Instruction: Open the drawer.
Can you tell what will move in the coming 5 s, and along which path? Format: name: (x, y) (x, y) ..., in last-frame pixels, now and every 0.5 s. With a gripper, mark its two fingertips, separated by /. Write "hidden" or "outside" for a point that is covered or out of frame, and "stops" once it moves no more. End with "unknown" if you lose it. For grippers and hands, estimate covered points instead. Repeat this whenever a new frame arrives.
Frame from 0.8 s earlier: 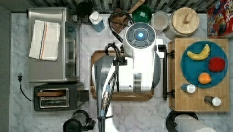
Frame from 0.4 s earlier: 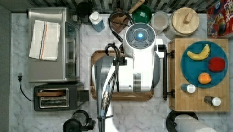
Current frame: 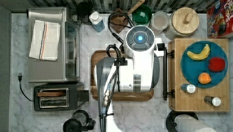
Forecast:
wooden drawer with black handle: (197, 74) (197, 74) (197, 74) (197, 74) (197, 74) (197, 74) (197, 74) (197, 74) (197, 74) (197, 74) (190, 74)
gripper: (144, 63)/(129, 52) (152, 67)/(135, 62) (172, 69)/(154, 67) (188, 68)/(170, 65) (183, 65)/(165, 62) (174, 60)/(157, 59) (172, 65)/(156, 64) (172, 76)/(157, 74) (171, 75)/(156, 72) (171, 75)/(156, 70) (163, 73)/(150, 68)

